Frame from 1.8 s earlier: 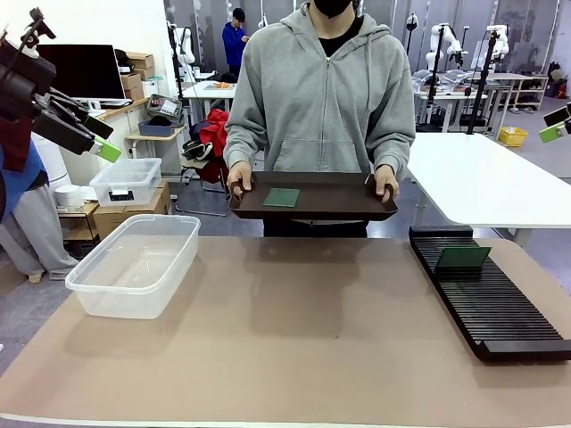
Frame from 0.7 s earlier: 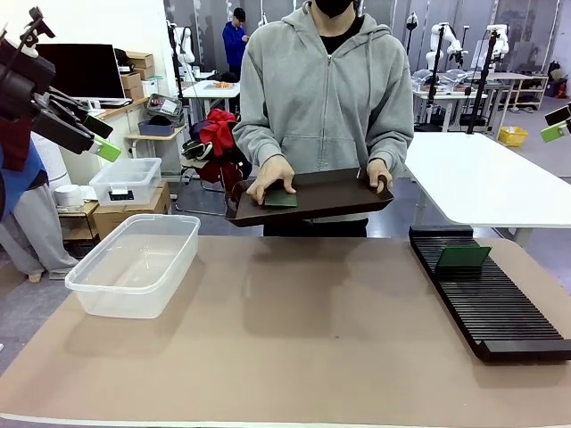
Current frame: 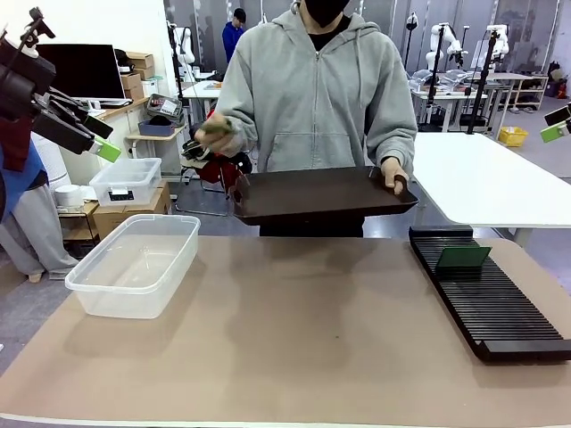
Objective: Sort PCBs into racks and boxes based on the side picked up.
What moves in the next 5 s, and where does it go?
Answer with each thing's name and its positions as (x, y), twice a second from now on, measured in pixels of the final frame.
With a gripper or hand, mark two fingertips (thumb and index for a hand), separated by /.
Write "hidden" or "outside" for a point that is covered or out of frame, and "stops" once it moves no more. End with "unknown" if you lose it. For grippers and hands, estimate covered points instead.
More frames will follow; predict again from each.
green circuit board: (217, 129) (206, 159) (209, 157) (213, 156) (218, 156) (220, 156) (222, 155) stops
hand on the left: (224, 126)/(203, 138) (215, 148)/(190, 155) (218, 147)/(195, 151) (223, 146)/(200, 149) (229, 146)/(205, 148) (231, 146)/(207, 148) (233, 146)/(208, 148) stops
hand on the right: (390, 185)/(397, 193) (378, 183)/(386, 189) (381, 185)/(389, 192) (386, 189)/(393, 196) (389, 193)/(394, 200) stops
robot's left gripper: (117, 157)/(111, 134) (117, 157)/(111, 134) (117, 157)/(111, 134) (117, 157)/(111, 134) (117, 157)/(111, 134) (121, 159)/(113, 146) (129, 128)/(125, 142) (132, 130)/(129, 146) (135, 119)/(133, 144) (146, 110)/(150, 146) (168, 133)/(171, 169)

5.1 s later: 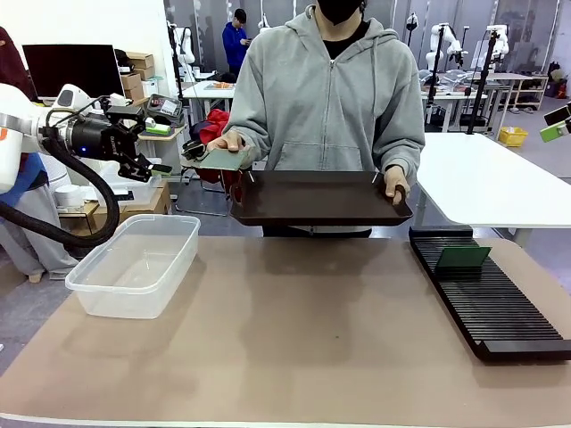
robot's left gripper: (169, 134)/(172, 170) (170, 132)/(173, 169) (178, 127)/(187, 168) (191, 130)/(196, 171) (205, 144)/(206, 183) (212, 142)/(212, 180) (217, 147)/(217, 172) (219, 159)/(219, 163) stops

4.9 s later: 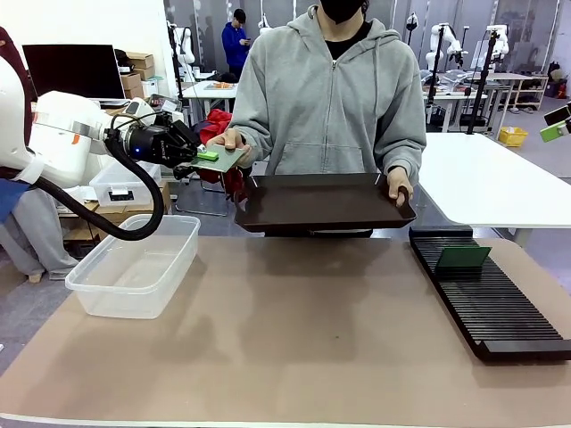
green circuit board: (218, 158) (218, 158) (218, 158) (218, 158) (218, 158) (218, 158) (218, 158) (216, 158) (196, 160) (169, 170) (153, 207)
dark brown tray: (323, 202) (321, 201) (321, 201) (321, 201) (317, 200) (311, 197) (310, 195) (314, 196) (316, 197) (315, 200) (316, 203)
hand on the left: (230, 148)/(208, 147) (230, 148)/(208, 147) (230, 148)/(208, 147) (230, 148)/(208, 147) (230, 148)/(207, 147) (239, 143)/(236, 159) (240, 166)/(231, 184) (242, 184)/(227, 197) (246, 186)/(236, 198) stops
hand on the right: (393, 198)/(399, 205) (393, 196)/(398, 204) (393, 196)/(398, 203) (393, 197)/(398, 203) (387, 194)/(393, 201) (378, 188)/(385, 195) (374, 185)/(383, 192) (381, 187)/(388, 193) (387, 191)/(393, 198) (385, 194)/(393, 201) (378, 198)/(393, 206)
robot's left gripper: (218, 160)/(218, 161) (218, 160)/(218, 161) (218, 160)/(218, 161) (218, 160)/(218, 161) (218, 160)/(218, 161) (218, 160)/(218, 161) (218, 160)/(218, 161) (218, 160)/(218, 161) (199, 160)/(199, 161) (169, 170)/(168, 170) (154, 209)/(153, 209)

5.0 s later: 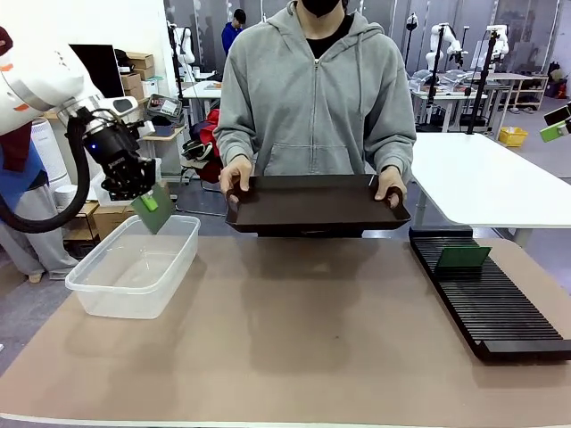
green circuit board: (153, 207) (143, 217) (142, 216) (137, 224) (137, 228) (139, 239) (149, 250) (158, 257) (161, 261) (160, 267) (157, 273)
robot's left gripper: (154, 209)/(153, 209) (143, 219)/(142, 219) (143, 218)/(142, 218) (138, 226)/(137, 226) (137, 229)/(136, 229) (137, 240)/(136, 240) (148, 252)/(147, 252) (158, 260)/(158, 260) (162, 267)/(161, 267) (167, 266)/(154, 268) (166, 259)/(141, 262)

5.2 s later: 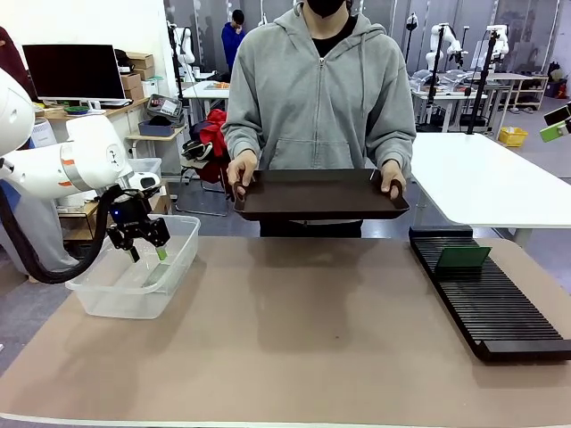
robot's left gripper: (164, 258)/(135, 260) (162, 257)/(132, 258) (164, 254)/(133, 255) (164, 254)/(133, 255) (138, 232)/(114, 228) (116, 199)/(102, 189) (96, 181)/(91, 167) (87, 176)/(83, 164) (86, 174)/(82, 160) (81, 157)/(83, 143) (79, 144)/(84, 128)

